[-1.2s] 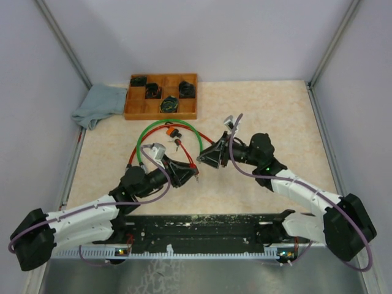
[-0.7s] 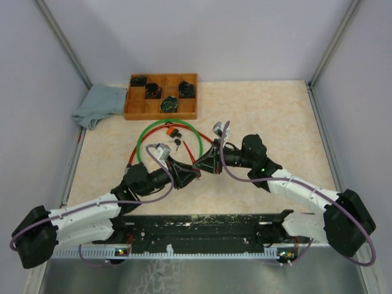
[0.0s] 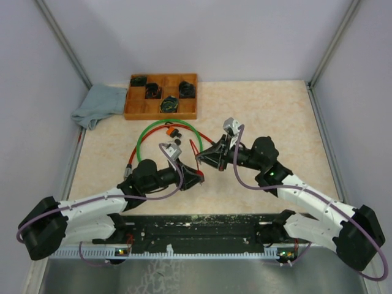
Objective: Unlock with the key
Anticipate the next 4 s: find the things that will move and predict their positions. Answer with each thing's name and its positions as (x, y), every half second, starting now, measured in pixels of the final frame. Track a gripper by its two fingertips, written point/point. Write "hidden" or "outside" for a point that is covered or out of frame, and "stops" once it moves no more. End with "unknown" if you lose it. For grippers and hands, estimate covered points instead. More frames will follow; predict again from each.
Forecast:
red cable padlock: (197, 165) (196, 163) (192, 160) (189, 157) stops
small metal key: (201, 183) (197, 182) (192, 178) (187, 175) stops
robot's left gripper: (200, 173)/(204, 177) (197, 171)/(201, 174) (192, 163)/(199, 164) (184, 164)/(191, 165) (181, 162)/(191, 164) (164, 156)/(185, 155) (144, 151)/(164, 146) (125, 146)/(146, 143) (123, 148)/(145, 145)
robot's right gripper: (196, 155)/(196, 155) (220, 140)/(229, 137) (231, 144)/(243, 142) (239, 145)/(252, 143) (244, 149)/(257, 148) (254, 149)/(269, 148) (262, 153)/(281, 153) (268, 152)/(289, 153) (263, 153)/(285, 153)

